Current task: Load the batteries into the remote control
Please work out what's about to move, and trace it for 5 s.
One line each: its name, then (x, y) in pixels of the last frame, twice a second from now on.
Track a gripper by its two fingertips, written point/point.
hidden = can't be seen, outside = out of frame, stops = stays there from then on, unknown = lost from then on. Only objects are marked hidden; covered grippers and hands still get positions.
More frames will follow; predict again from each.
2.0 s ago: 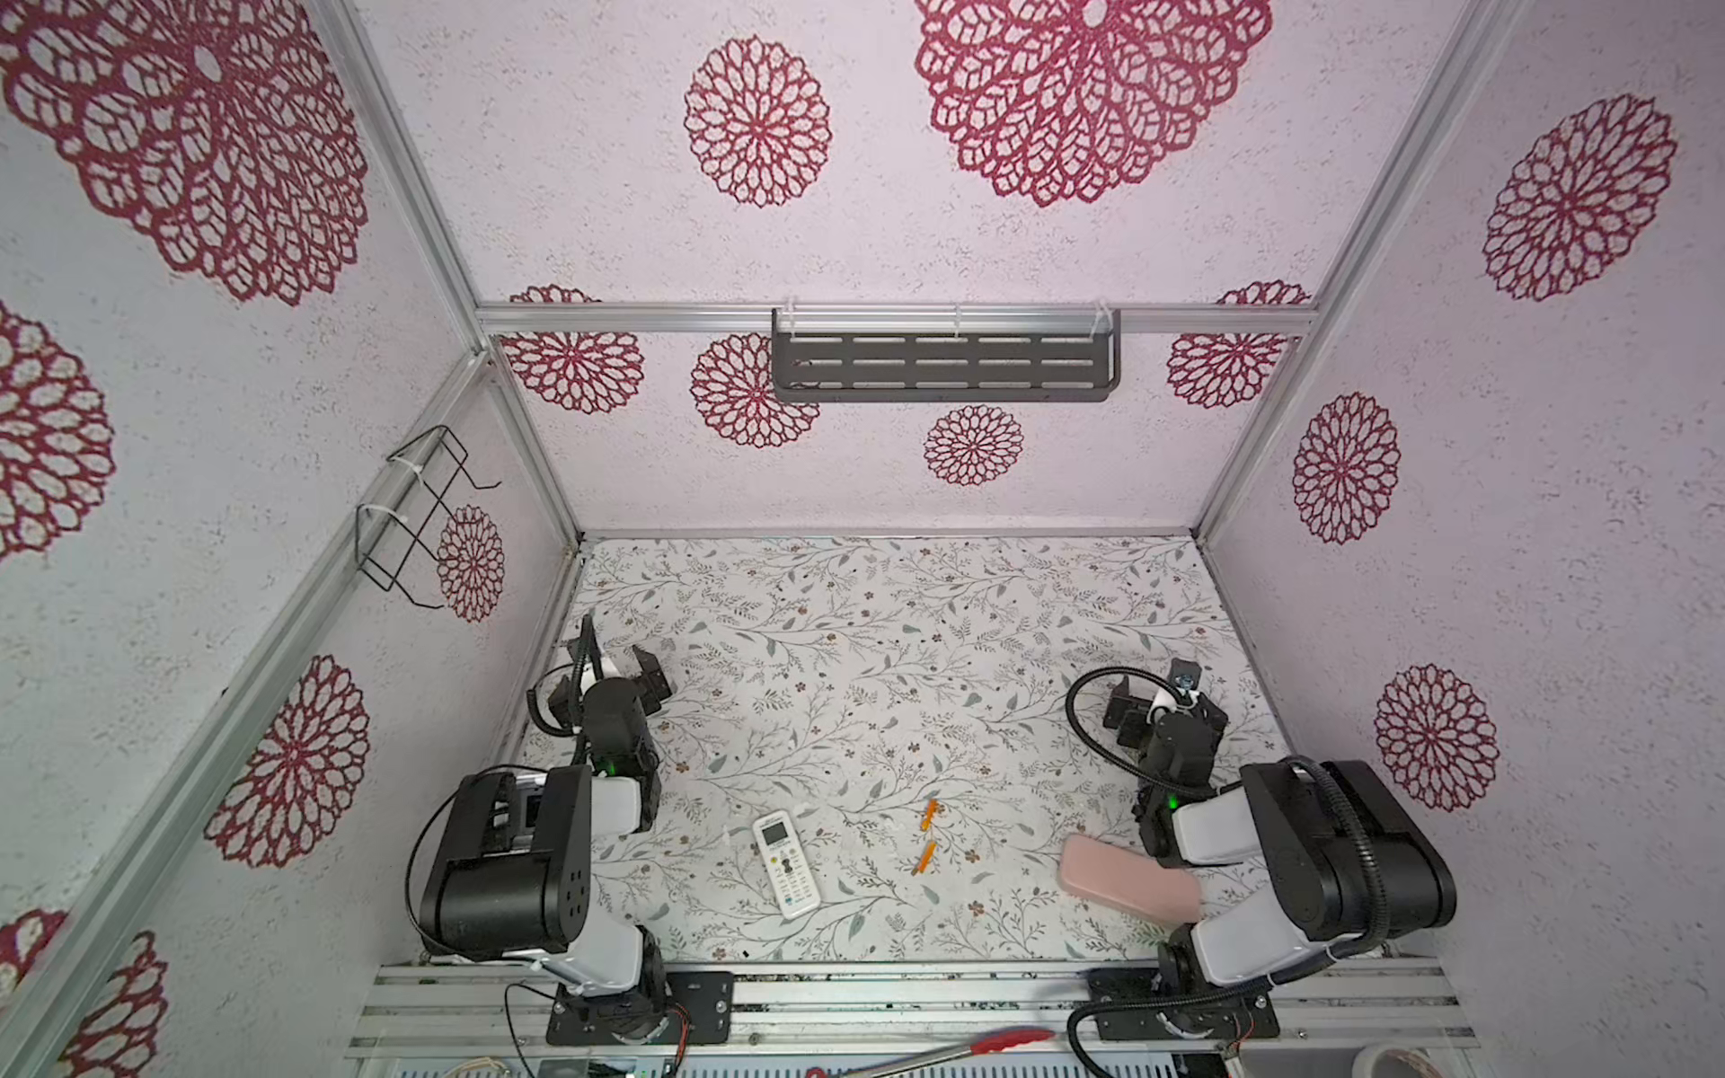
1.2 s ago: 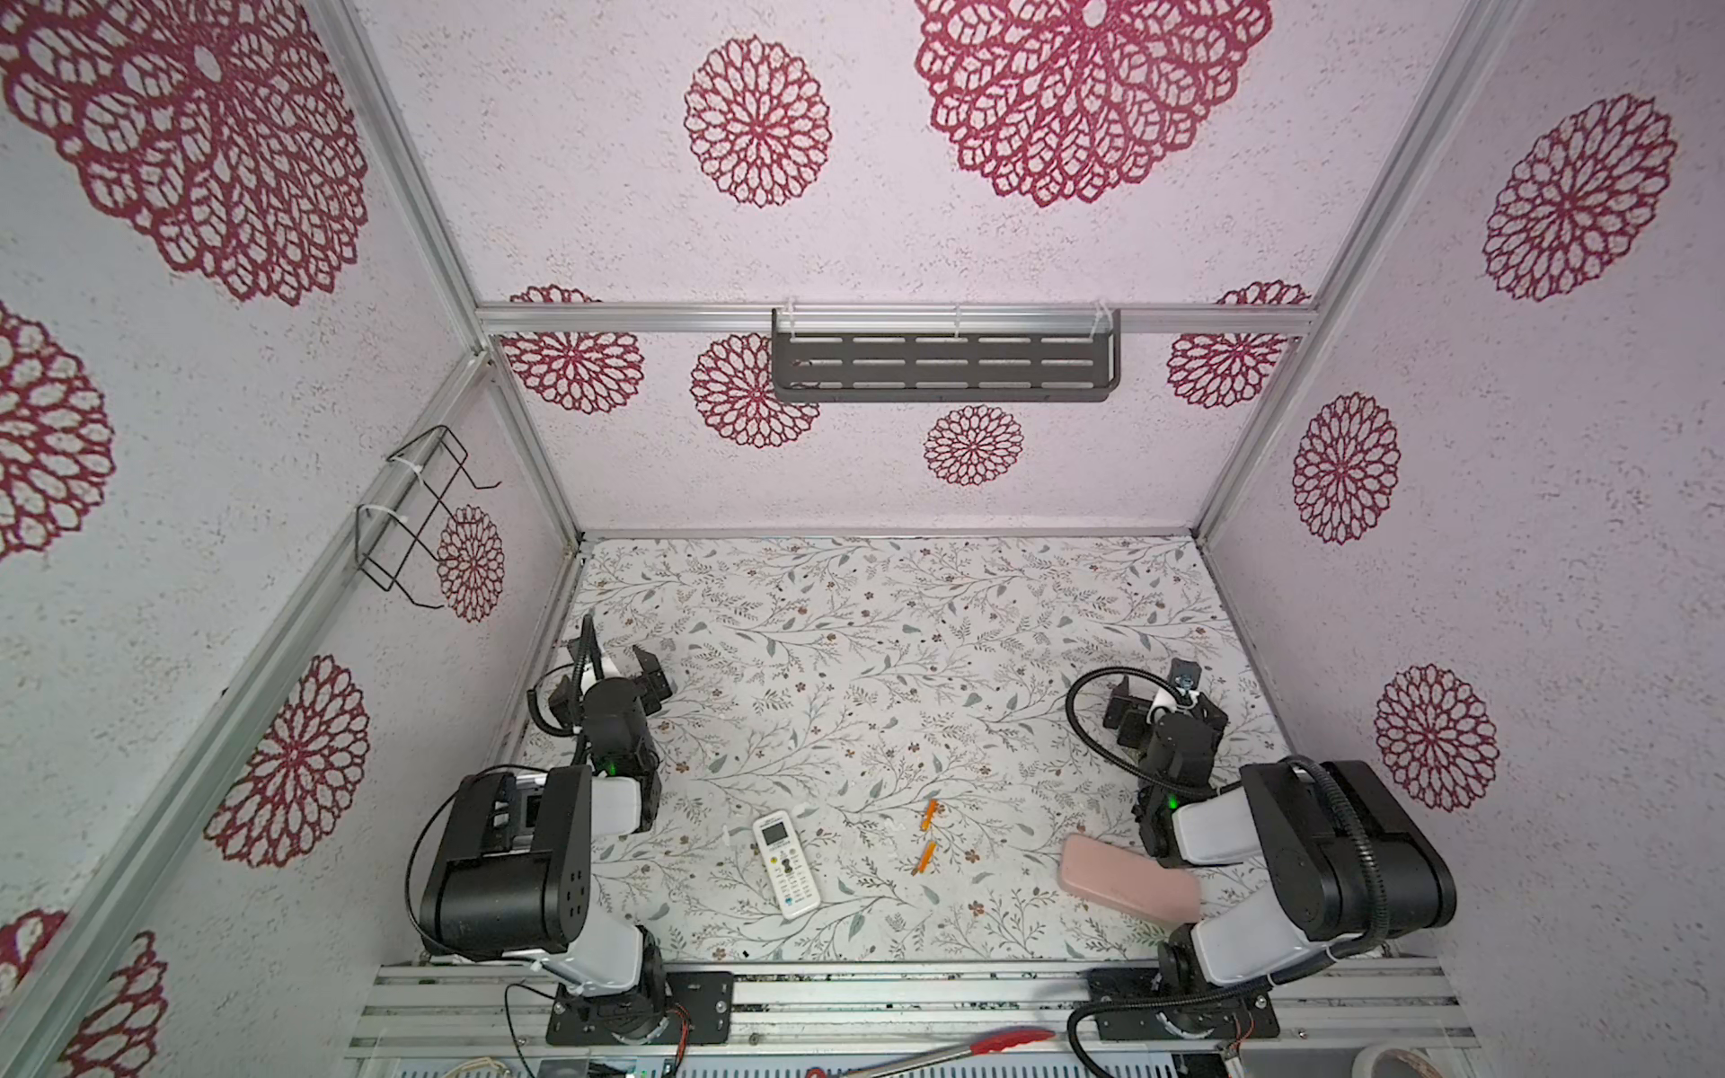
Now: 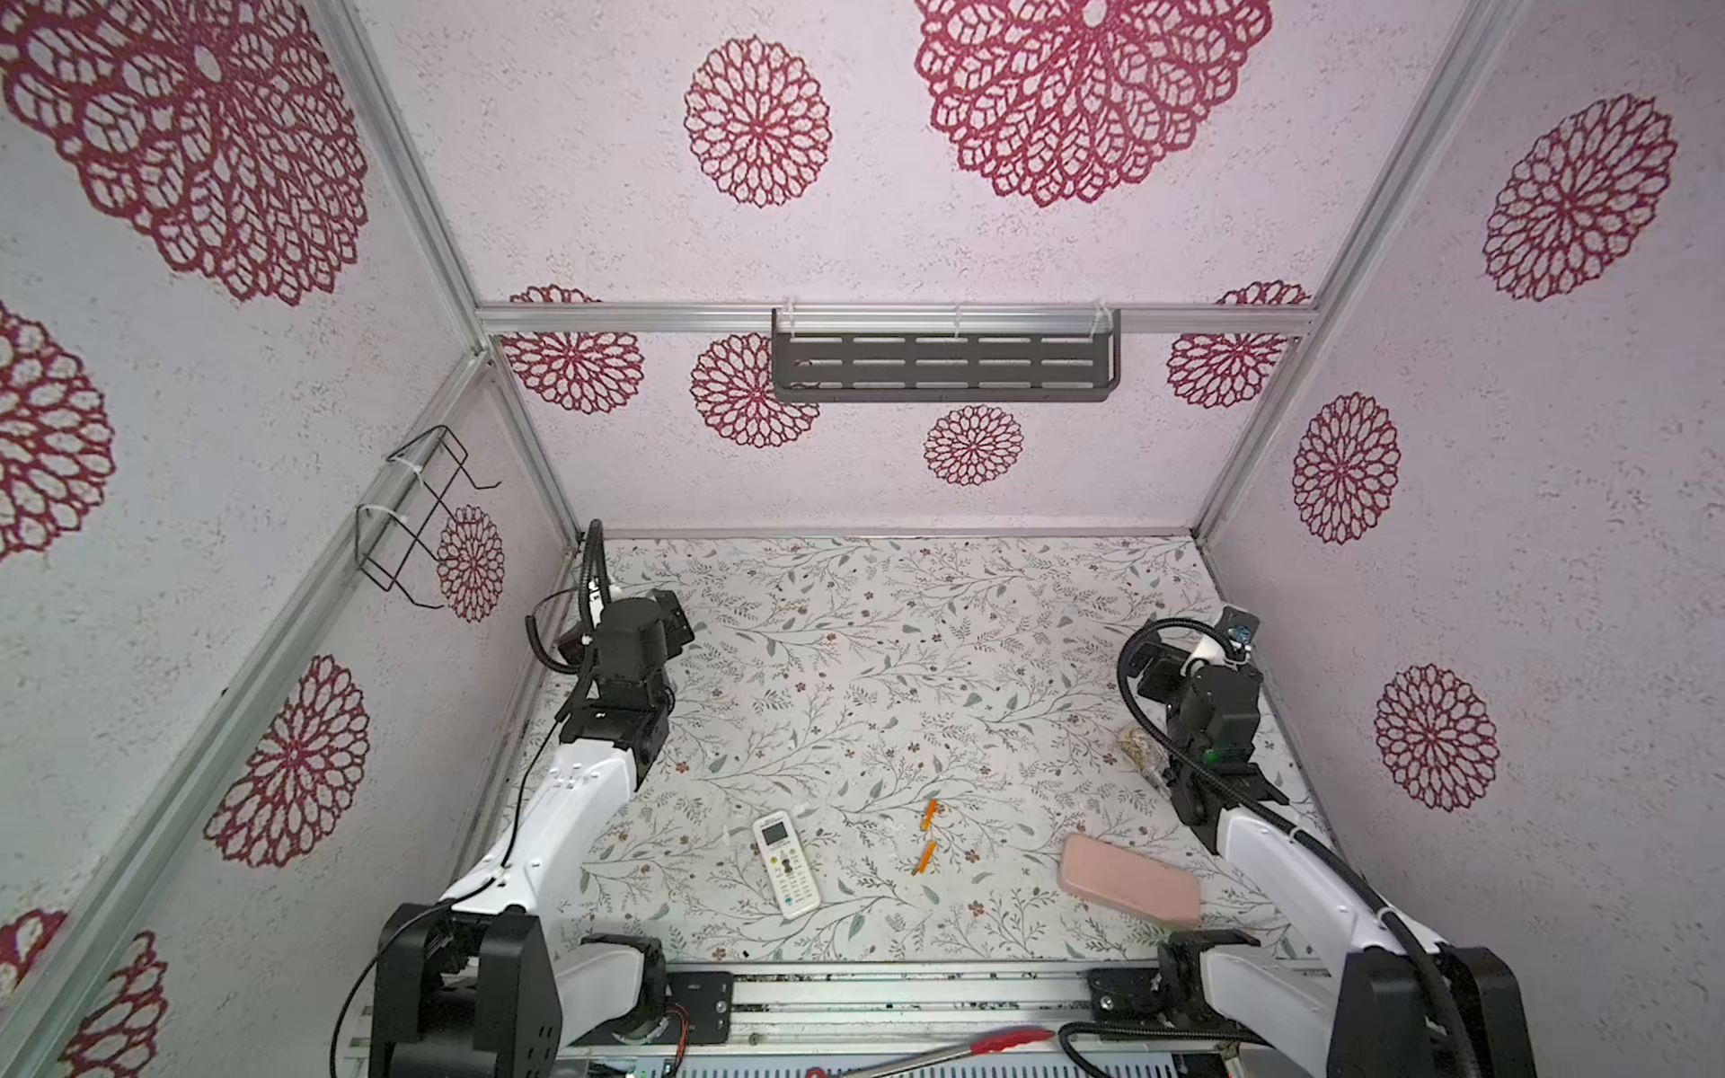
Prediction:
white remote control: (784, 865) (784, 865) (784, 865) (784, 865) (784, 865) (788, 865) (790, 864) (790, 863) (792, 860) (795, 844) (811, 792)
robot's left gripper: (578, 628)/(648, 597) (699, 729)/(769, 708) (731, 833)/(804, 810) (744, 842)/(813, 820) (751, 848)/(812, 827) (753, 857)/(806, 837) (757, 855)/(803, 837) (762, 847)/(800, 833) (766, 843)/(802, 829) (770, 821)/(806, 809) (795, 761)/(829, 753)
robot's right gripper: (1149, 625)/(1221, 650) (1031, 701)/(1098, 703) (954, 769)/(1011, 738) (926, 799)/(978, 756) (922, 803)/(972, 758) (919, 807)/(969, 761) (922, 801)/(972, 755) (926, 798)/(977, 751) (933, 801)/(985, 755) (935, 787)/(992, 747) (934, 772)/(987, 740)

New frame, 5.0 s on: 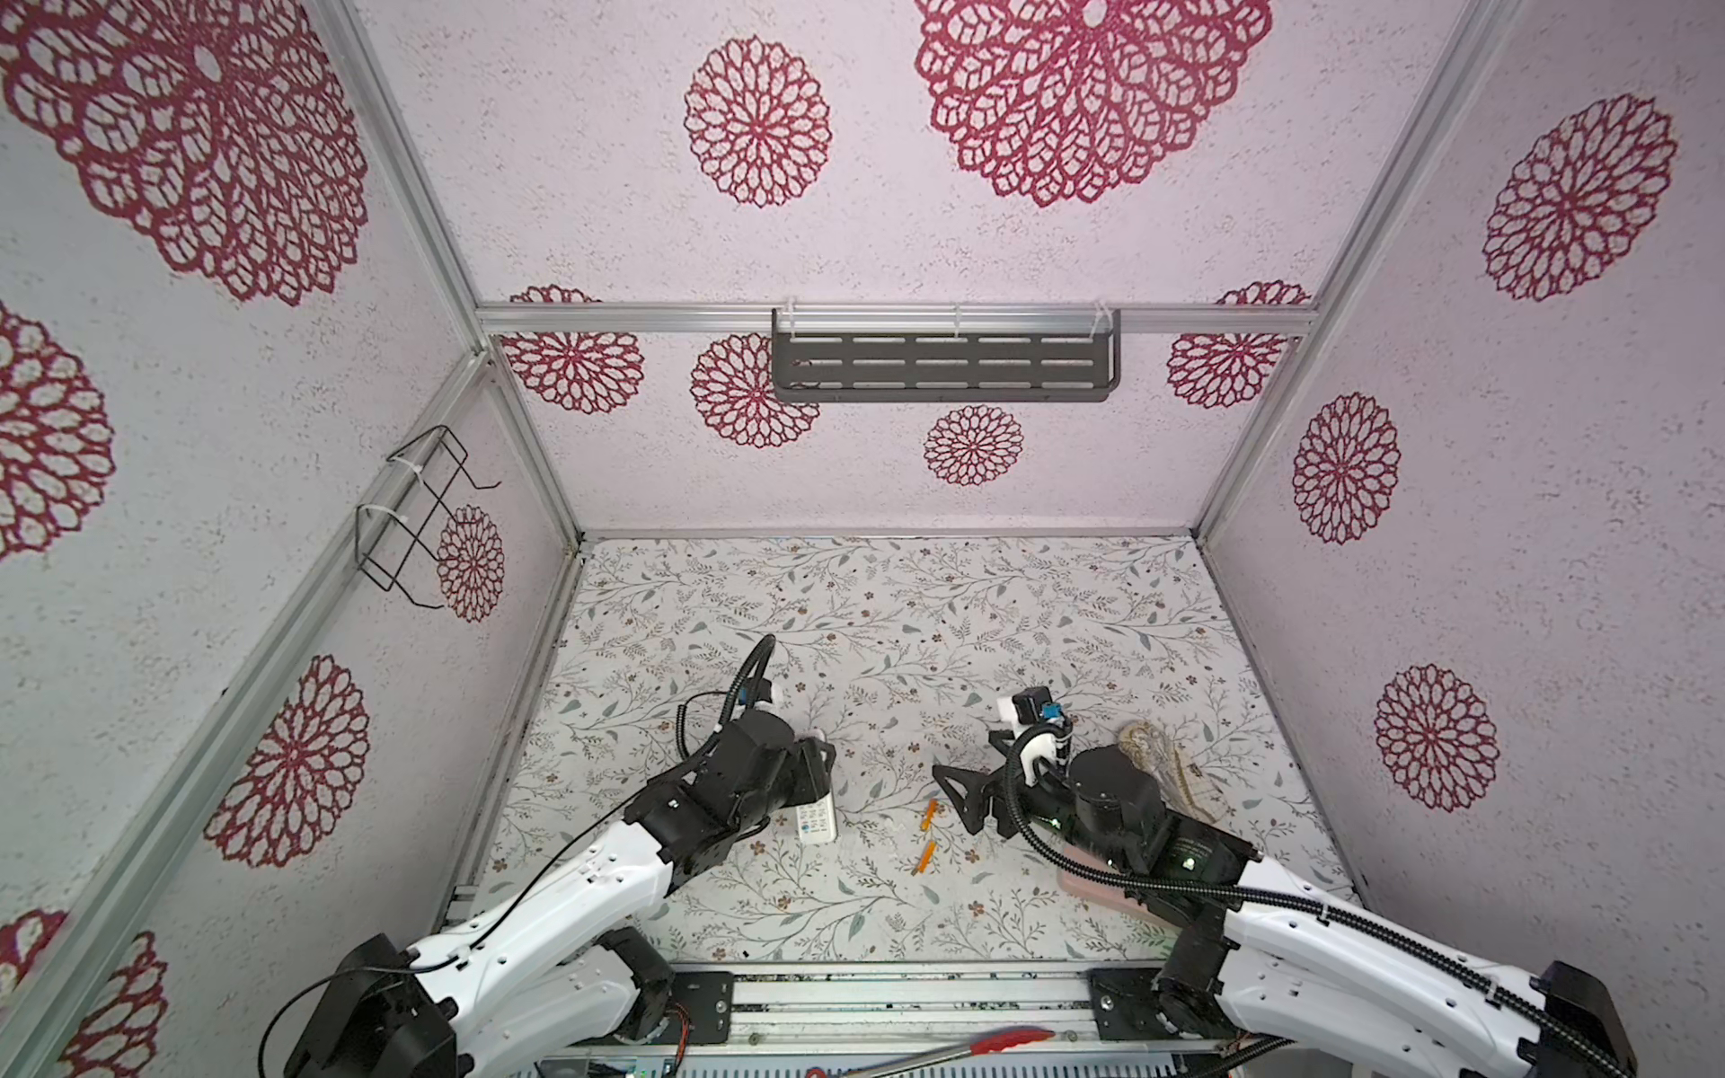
white remote control: (811, 792) (830, 767) (844, 756) (856, 750) (865, 747) (869, 747) (871, 742) (873, 741) (886, 732) (895, 729) (902, 728)
robot's left gripper: (795, 761)/(829, 753) (820, 725)/(851, 726) (835, 706)/(859, 714) (855, 696)/(874, 710) (867, 699)/(884, 713) (875, 701)/(889, 716) (877, 697)/(890, 715) (876, 696)/(890, 714) (844, 690)/(883, 711) (831, 682)/(874, 692) (860, 678)/(901, 684)
robot's right gripper: (934, 772)/(987, 740) (898, 791)/(937, 752) (870, 787)/(892, 741) (864, 792)/(879, 743) (860, 799)/(869, 751) (854, 805)/(857, 763) (853, 802)/(852, 775) (853, 800)/(853, 774) (864, 780)/(880, 756) (885, 751)/(913, 733) (888, 752)/(918, 734)

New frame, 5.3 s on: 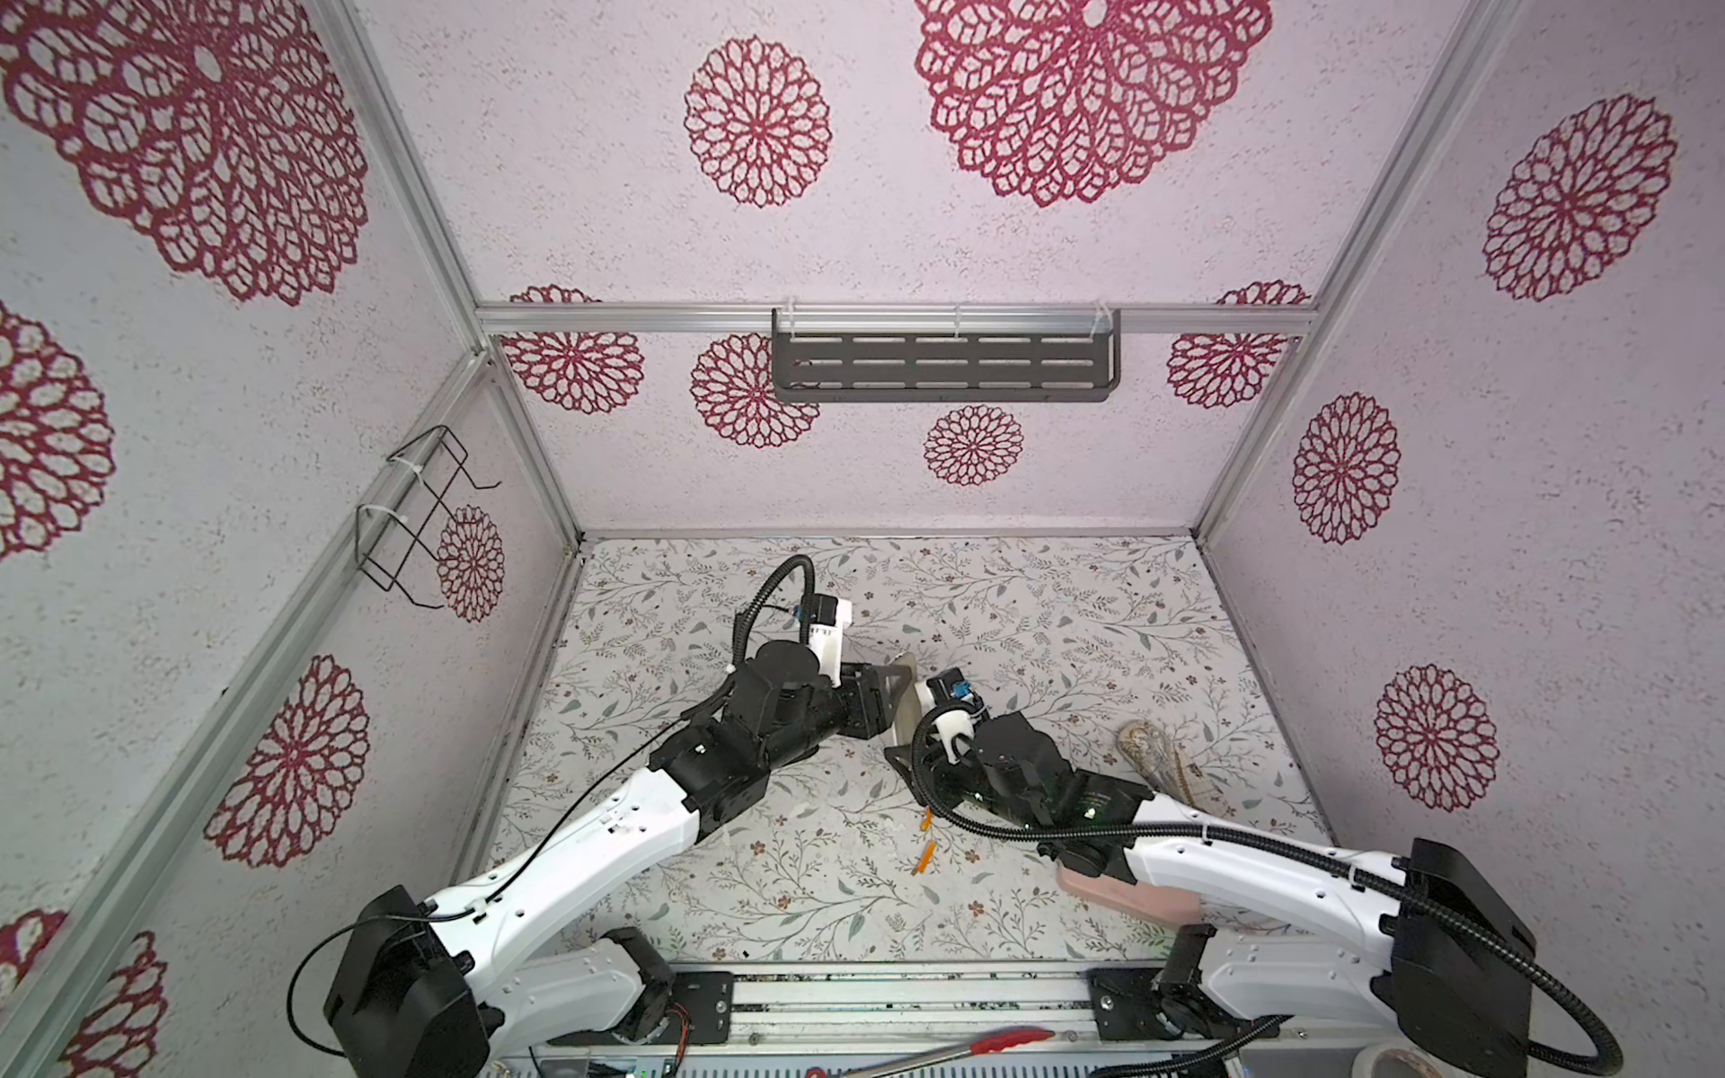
white remote control: (906, 728) (906, 728) (906, 728) (906, 730) (902, 734) (884, 733) (868, 740) (864, 755) stops
robot's left gripper: (872, 669)/(909, 673) (883, 668)/(916, 670) (888, 671)/(919, 673) (897, 676)/(916, 677) (894, 678)/(909, 680) (874, 676)/(887, 679) (862, 699)/(873, 701) (865, 721)/(874, 721) stops
robot's right gripper: (887, 754)/(916, 736) (886, 755)/(915, 737) (886, 755)/(915, 736) (886, 754)/(915, 735) (884, 757)/(912, 738) (891, 792)/(934, 739) (912, 817)/(943, 746) (889, 815)/(912, 742) stops

